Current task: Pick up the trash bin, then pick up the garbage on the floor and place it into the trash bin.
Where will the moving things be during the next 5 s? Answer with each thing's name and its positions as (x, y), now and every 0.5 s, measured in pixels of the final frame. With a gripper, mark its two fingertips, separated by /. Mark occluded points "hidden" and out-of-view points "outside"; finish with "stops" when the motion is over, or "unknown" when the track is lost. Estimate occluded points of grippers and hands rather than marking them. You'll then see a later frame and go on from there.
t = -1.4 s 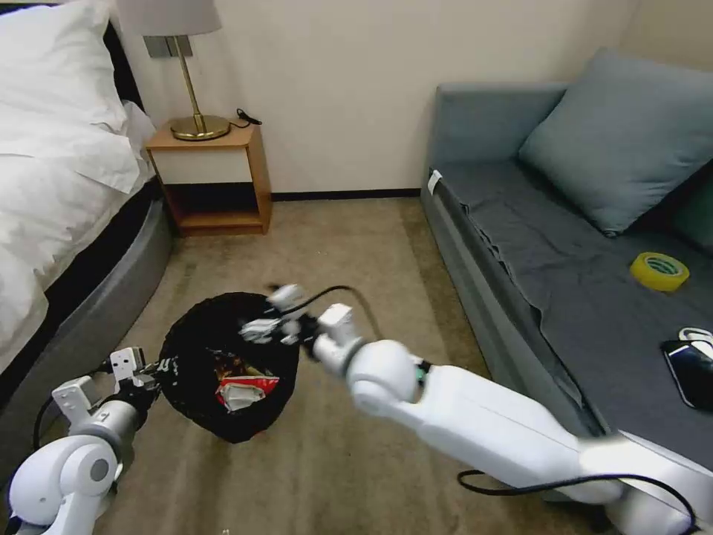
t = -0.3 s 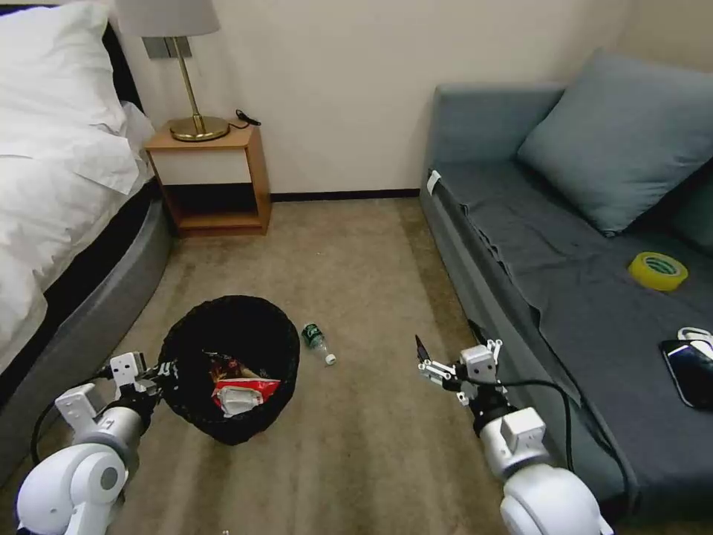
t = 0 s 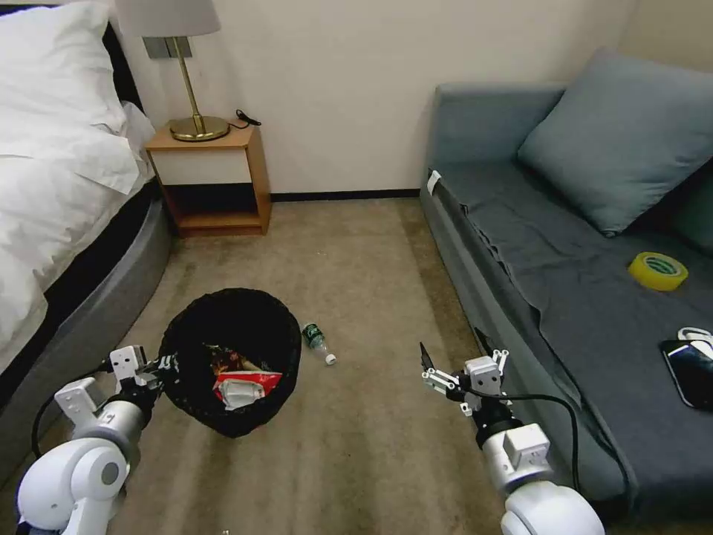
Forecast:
trash bin with black liner: (230, 362) (225, 362) (221, 361) (217, 361) (215, 359) (212, 358) (207, 356) (199, 356) (197, 360) (194, 366) (185, 372)
plastic bottle with green label: (319, 343) (319, 344) (319, 345) (319, 346) (317, 357) (316, 369) (314, 382) (313, 399) (311, 413) stops
robot's left gripper: (177, 349)/(178, 348) (178, 349)/(179, 348) (169, 350)/(171, 349) (164, 350)/(166, 349) (162, 350)/(163, 349) (158, 347)/(160, 346) (153, 346)/(155, 345) (145, 346)/(146, 345) (141, 348)/(142, 347) (143, 356)/(145, 355) (127, 364)/(128, 364)
robot's right gripper: (479, 333)/(424, 348) (478, 338)/(423, 353) (467, 339)/(415, 356) (465, 344)/(413, 360) (463, 346)/(411, 363) (460, 346)/(408, 363) (448, 348)/(398, 366) (442, 346)/(393, 365) (426, 342)/(379, 362) (391, 336)/(354, 363) (347, 343)/(313, 370)

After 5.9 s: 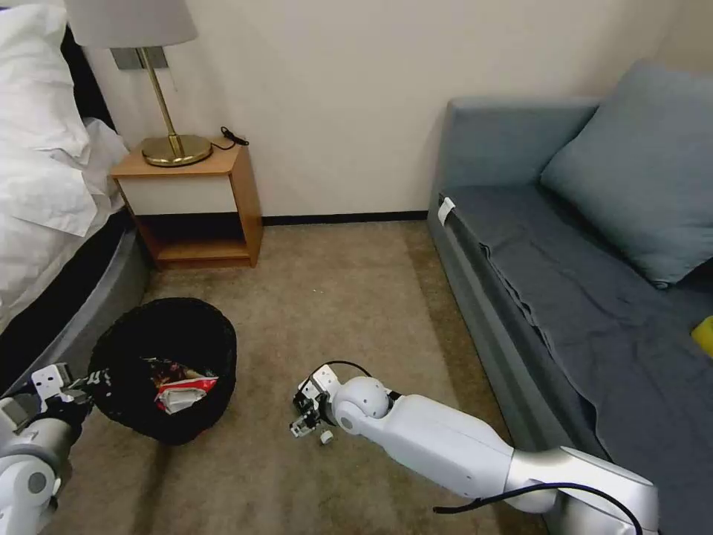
trash bin with black liner: (163, 371) (166, 367) (165, 367) (164, 367) (164, 367) (172, 367) (183, 367) (188, 368) (190, 368) stops
plastic bottle with green label: (311, 415) (311, 415) (311, 415) (312, 414) (313, 414) (326, 370) (340, 310) (278, 256) (193, 309) (175, 345) (184, 363)
robot's left gripper: (109, 364)/(111, 364) (114, 360)/(115, 359) (112, 360)/(114, 359) (110, 360)/(112, 360) (110, 360)/(112, 359) (117, 361)/(118, 360) (131, 358)/(133, 357) (137, 358)/(139, 358) stops
robot's right gripper: (323, 399)/(293, 426) (333, 406)/(305, 434) (334, 410)/(309, 435) (328, 420)/(318, 431) (327, 423)/(323, 427) (336, 393)/(333, 396) (353, 328)/(349, 330) (295, 278)/(290, 280) (216, 333)/(211, 337) (210, 366)/(200, 375) (229, 344)/(195, 375)

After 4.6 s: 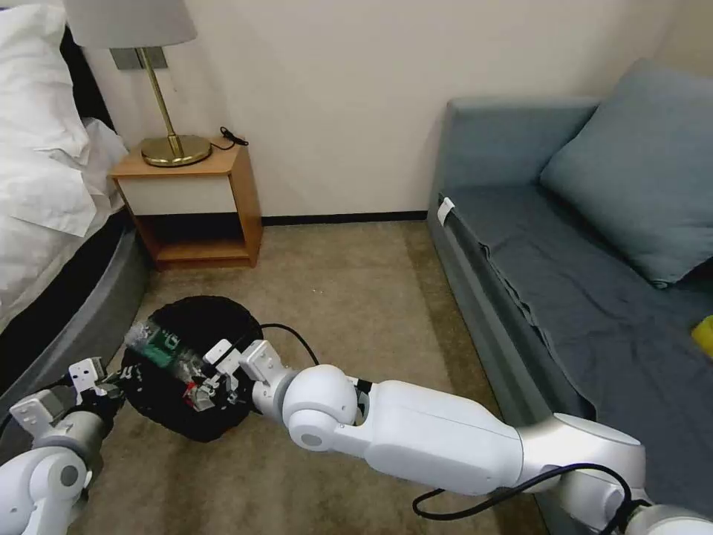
trash bin with black liner: (192, 368) (195, 370) (198, 371) (206, 378) (224, 391) (231, 396) (230, 400) stops
plastic bottle with green label: (172, 354) (188, 366) (205, 378) (221, 391) (235, 406) (239, 410) (236, 415) stops
robot's left gripper: (142, 359)/(143, 359) (141, 361)/(143, 361) (142, 362)/(143, 362) (158, 370)/(159, 370) (173, 387)/(175, 386) (181, 392)/(183, 391) (173, 400)/(191, 387) (152, 372)/(193, 351) (159, 352)/(209, 338) (168, 380)/(225, 373) (167, 380)/(226, 373)
robot's right gripper: (213, 365)/(198, 380) (243, 325)/(203, 358) (316, 275)/(271, 300) (415, 268)/(368, 287) (476, 267)/(422, 283) (484, 289)/(428, 302) (486, 292)/(430, 304) (494, 306)/(437, 315) (519, 321)/(458, 327) (524, 337)/(461, 341) (524, 345)/(461, 349)

